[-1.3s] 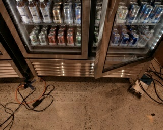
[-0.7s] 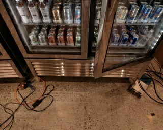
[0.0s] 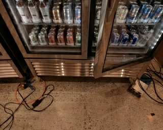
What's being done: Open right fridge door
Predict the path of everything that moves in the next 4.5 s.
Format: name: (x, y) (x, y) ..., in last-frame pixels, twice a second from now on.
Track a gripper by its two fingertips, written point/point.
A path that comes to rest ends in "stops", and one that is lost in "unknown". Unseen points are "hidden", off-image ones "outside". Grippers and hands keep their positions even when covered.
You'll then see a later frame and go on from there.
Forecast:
steel-framed glass fridge door: (128, 34) (128, 34) (128, 34) (128, 34) (128, 34) (129, 34) (130, 35) (133, 40) (140, 53) (147, 67)
robot gripper: outside outside outside outside (102, 6)/(106, 9) (105, 14)/(109, 18) (102, 14)/(106, 19) (97, 12)/(101, 17) (91, 11)/(96, 16) (85, 9)/(90, 14)

